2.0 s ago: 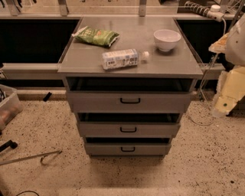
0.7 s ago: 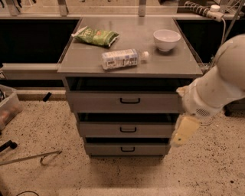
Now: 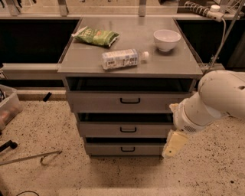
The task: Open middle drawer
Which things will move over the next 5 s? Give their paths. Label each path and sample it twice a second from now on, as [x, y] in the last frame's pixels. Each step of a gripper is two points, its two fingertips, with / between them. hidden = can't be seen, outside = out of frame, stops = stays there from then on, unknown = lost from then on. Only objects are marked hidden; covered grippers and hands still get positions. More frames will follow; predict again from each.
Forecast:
robot gripper: [170, 106]/[165, 156] [168, 120]/[163, 168] [162, 136]/[155, 182] [157, 137]/[148, 179] [157, 135]/[145, 176] [152, 133]/[140, 172] [149, 127]/[134, 163] [150, 122]/[134, 156] [147, 119]/[131, 153] [144, 117]/[128, 149] [146, 118]/[130, 146]

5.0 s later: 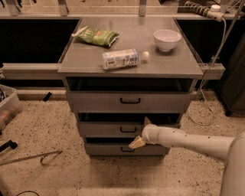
robot gripper: [146, 118]/[130, 146] [143, 117]/[128, 146] [142, 120]/[129, 150] [141, 120]/[129, 151] [140, 119]/[128, 149] [141, 114]/[127, 145] [140, 115]/[127, 144] [140, 115]/[126, 144] [140, 118]/[128, 148] [140, 122]/[129, 152] [140, 125]/[129, 155]

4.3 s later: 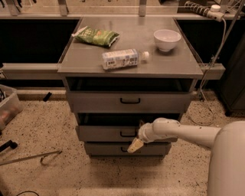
gray drawer with black handle: [129, 130] [129, 131] [129, 132] [129, 134] [129, 135] [129, 137] [129, 144] [129, 144] [129, 146] [129, 148] [129, 150]
robot gripper: [140, 121]/[129, 151] [140, 124]/[129, 154] [140, 127]/[128, 157] [140, 129]/[129, 160] [141, 132]/[130, 165] [142, 136]/[132, 169] [145, 149]/[136, 184] [145, 149]/[135, 184] [146, 154]/[134, 193] [148, 158]/[136, 194] [150, 163]/[139, 194]

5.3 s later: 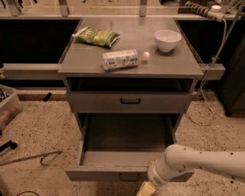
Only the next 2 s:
gray drawer with black handle: [129, 150] [129, 152] [129, 154] [129, 156] [129, 157]
robot gripper: [150, 163]/[138, 194] [151, 165]/[139, 194] [152, 169]/[141, 194] [153, 173]/[142, 194] [152, 173]/[142, 194]

